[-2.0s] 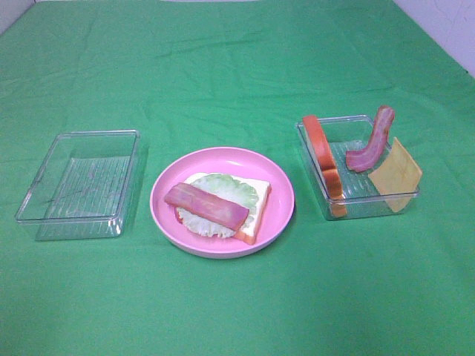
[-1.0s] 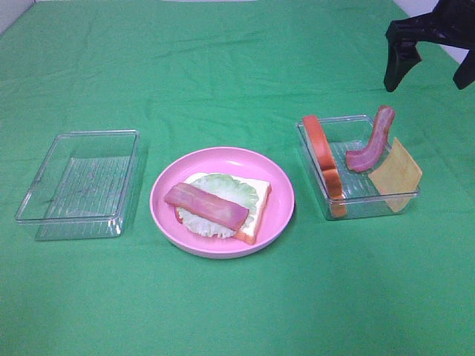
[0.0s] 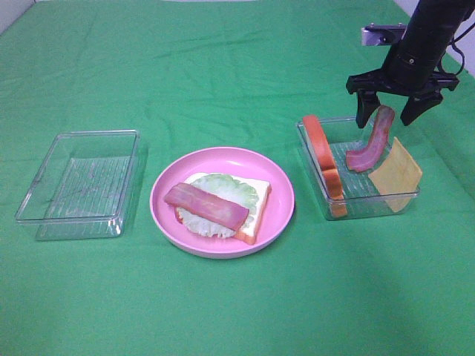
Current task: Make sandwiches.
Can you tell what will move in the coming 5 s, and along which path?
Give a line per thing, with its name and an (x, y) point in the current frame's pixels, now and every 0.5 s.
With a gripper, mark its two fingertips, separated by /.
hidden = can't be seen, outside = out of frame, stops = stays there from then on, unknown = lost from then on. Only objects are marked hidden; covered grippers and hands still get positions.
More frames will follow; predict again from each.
bacon strip: (374, 142) (375, 145) (384, 108) (320, 65) (224, 99) (216, 146) (209, 193) (210, 200) stops
black robot gripper: (361, 128)/(406, 125) (377, 129)/(391, 127) (386, 85)/(392, 81) (322, 38)/(329, 34) (224, 72)/(231, 67) (222, 120)/(228, 114) (220, 167)/(225, 162) (211, 181)/(242, 154) (226, 137)/(275, 94) (315, 78)/(375, 42) (380, 83)/(448, 63)

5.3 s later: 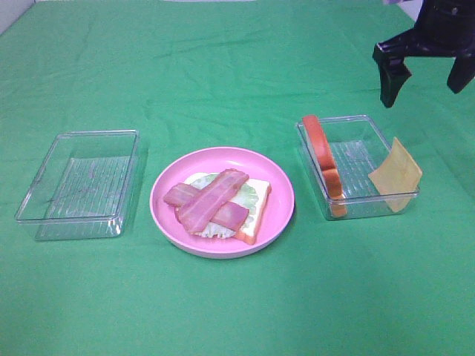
yellow cheese slice: (396, 175) (396, 175) (396, 175) (395, 176) (397, 177) (381, 141) (351, 80) (261, 92) (202, 157) (200, 191) (210, 199)
black robot gripper: (388, 107)/(456, 93) (379, 139)/(443, 126) (372, 165)/(432, 152) (383, 165)/(412, 158) (396, 163)/(405, 158) (383, 126)/(390, 120) (354, 63)/(362, 57) (261, 75)/(269, 68) (197, 143)/(203, 136) (196, 177)/(201, 170) (204, 188)/(219, 172)

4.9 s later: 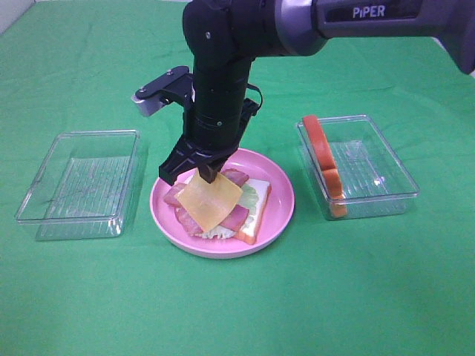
white bread slice: (324, 166) (324, 166) (324, 166) (324, 166) (324, 166) (324, 166) (324, 166) (327, 166) (335, 166) (344, 134) (311, 102)
black robot gripper: (209, 182)/(214, 176) (191, 204)/(234, 163) (209, 138)/(260, 89) (229, 66)/(286, 10) (266, 52)/(334, 8) (286, 74)/(354, 44) (292, 119)/(355, 100) (296, 144)/(346, 128) (316, 151)/(344, 138) (331, 122)/(351, 111) (299, 86)/(320, 75)

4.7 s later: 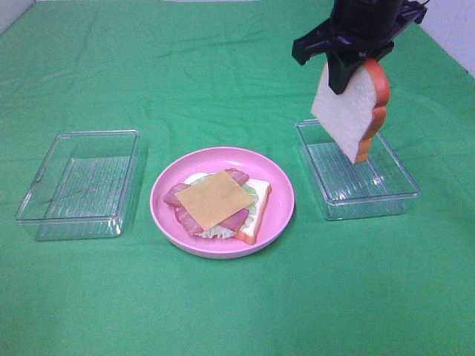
white bread slice: (350, 105) (276, 98) (224, 147) (199, 171) (202, 186) (215, 189) (219, 191) stops
black robot gripper: (337, 93)/(358, 82) (267, 79)/(286, 69) (217, 127)/(234, 116) (191, 152)/(209, 142) (198, 167)/(214, 157) (204, 171)/(248, 155) (229, 134)/(286, 114) (259, 87)/(325, 65) (289, 41)/(364, 16) (379, 199)/(462, 185) outside

